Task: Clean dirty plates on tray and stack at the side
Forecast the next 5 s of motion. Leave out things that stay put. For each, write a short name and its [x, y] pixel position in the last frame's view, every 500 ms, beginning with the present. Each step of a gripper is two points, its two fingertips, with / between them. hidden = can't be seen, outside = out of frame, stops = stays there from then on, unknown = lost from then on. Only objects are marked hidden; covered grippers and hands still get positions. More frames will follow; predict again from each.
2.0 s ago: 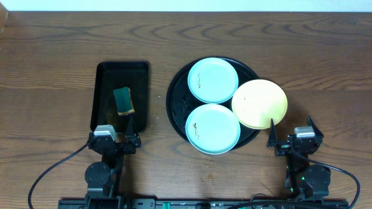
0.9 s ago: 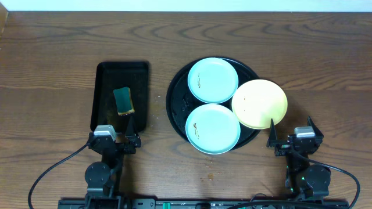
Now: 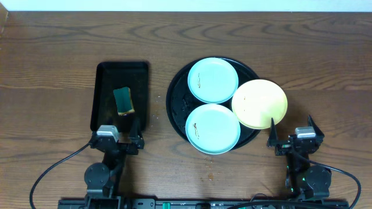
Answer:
robot's left gripper: [112, 117]/[137, 118] [96, 115]/[125, 112] [103, 106]/[131, 98] [105, 96]/[132, 89] [106, 96]/[132, 90] [106, 96]/[132, 90] [106, 96]/[132, 90] [106, 96]/[132, 90] [106, 96]/[132, 90] [106, 96]/[132, 90] [104, 93]/[130, 87]
robot's right gripper: [273, 119]/[306, 116] [279, 114]/[316, 110] [264, 94]/[280, 95] [239, 127]/[253, 129] [235, 129]/[244, 131] [230, 129]/[237, 130] [233, 133]/[240, 134] [232, 132]/[241, 135] [231, 131]/[236, 133] [233, 132]/[233, 132] [236, 128]/[236, 128]

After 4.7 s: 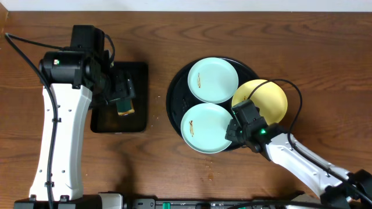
light blue plate: [208, 128] [210, 129] [211, 130] [212, 131] [212, 131] [213, 131] [214, 130] [214, 128] [213, 124] [213, 122] [210, 121]
robot's left gripper: [104, 96]/[131, 90] [106, 97]/[130, 91] [114, 107]/[134, 101] [119, 109]/[135, 104] [118, 108]/[133, 104] [115, 97]/[132, 93] [114, 100]/[129, 96] [115, 100]/[130, 96] [115, 102]/[130, 98] [114, 97]/[130, 93] [123, 103]/[124, 103]
robot's right gripper: [233, 131]/[233, 131] [238, 131]/[238, 131] [238, 132]/[238, 132] [238, 132]/[238, 132] [238, 132]/[238, 132] [238, 132]/[238, 132] [238, 134]/[241, 135] [235, 129]/[235, 129] [237, 129]/[237, 129] [237, 129]/[237, 129] [236, 126]/[236, 126]

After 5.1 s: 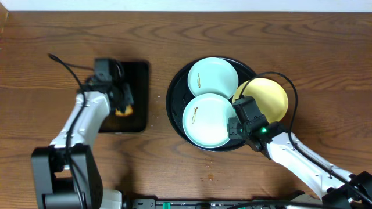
green and yellow sponge: [123, 103] [119, 100] [116, 97] [116, 95] [124, 93] [137, 92] [151, 92] [170, 97] [190, 106] [194, 111] [194, 111]
robot's left gripper: [122, 97]/[123, 97] [114, 88]/[116, 87] [113, 85]/[114, 84] [117, 91]/[118, 90] [118, 83]/[120, 83] [130, 80]/[131, 80] [156, 84]/[157, 84] [178, 91]/[179, 91] [198, 100]/[199, 101] [199, 103]/[201, 103] [200, 104]/[201, 105]
robot's right gripper: [235, 124]/[235, 124] [236, 117]/[236, 117] [237, 117]/[237, 117] [237, 118]/[237, 118] [236, 122]/[236, 122] [235, 127]/[235, 127] [231, 131]/[231, 131] [234, 129]/[234, 129] stops

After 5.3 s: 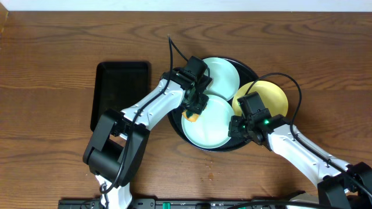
green and yellow sponge: [195, 112] [191, 117] [189, 120] [187, 115] [184, 105] [176, 95] [137, 90] [127, 89] stops
light blue plate: [209, 121] [209, 122] [209, 122] [209, 122] [209, 122] [209, 122] [209, 122] [210, 119] [210, 100] [207, 88] [217, 82]
robot's left gripper: [199, 105]/[200, 106] [194, 115]/[195, 115] [194, 116]/[195, 116] [195, 121]/[196, 121] [196, 133]/[197, 133] [174, 80]/[175, 81] [130, 80]/[131, 79] stops
robot's right gripper: [234, 129]/[234, 129] [234, 129]/[234, 129] [234, 129]/[234, 129] [235, 128]/[235, 128] [235, 128]/[235, 128] [231, 130]/[240, 131] [232, 130]/[237, 131] [234, 126]/[234, 126] [234, 86]/[234, 86] [228, 78]/[228, 78] [230, 75]/[230, 75]

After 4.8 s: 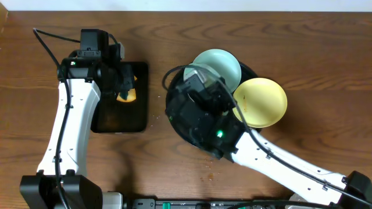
light blue plate: [202, 87] [247, 71] [325, 70] [308, 76] [304, 77] stops
yellow plate: [259, 103] [259, 103] [259, 103] [259, 103] [259, 103] [259, 103] [258, 104] [251, 112] [235, 115] [227, 116] [226, 117]
robot's right gripper: [221, 80]/[221, 80] [279, 65]/[279, 65] [353, 80]/[353, 80] [339, 82]/[349, 89] [305, 83]/[321, 87] [282, 100]/[296, 102] [277, 108]/[287, 109] [280, 108]/[280, 108] [263, 115]/[263, 115] [245, 121]/[253, 124] [247, 108]/[260, 107]

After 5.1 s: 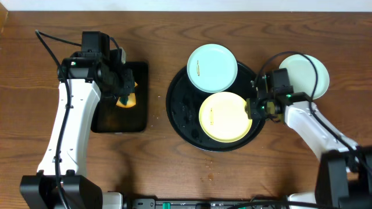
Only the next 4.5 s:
green and yellow sponge: [127, 96] [148, 99] [181, 105] [207, 111] [208, 113] [209, 117] [209, 121] [211, 127] [208, 122] [176, 103]
robot's left gripper: [128, 86]/[129, 86] [141, 87]/[142, 87] [189, 95]/[191, 96] [211, 107]/[212, 107] [213, 108]/[214, 108] [211, 110]/[212, 111] [212, 117]/[213, 117] [214, 125]/[216, 125] [224, 111]/[225, 110] [164, 98]/[165, 98]
robot's right gripper: [246, 109]/[257, 109] [248, 114]/[248, 114] stops

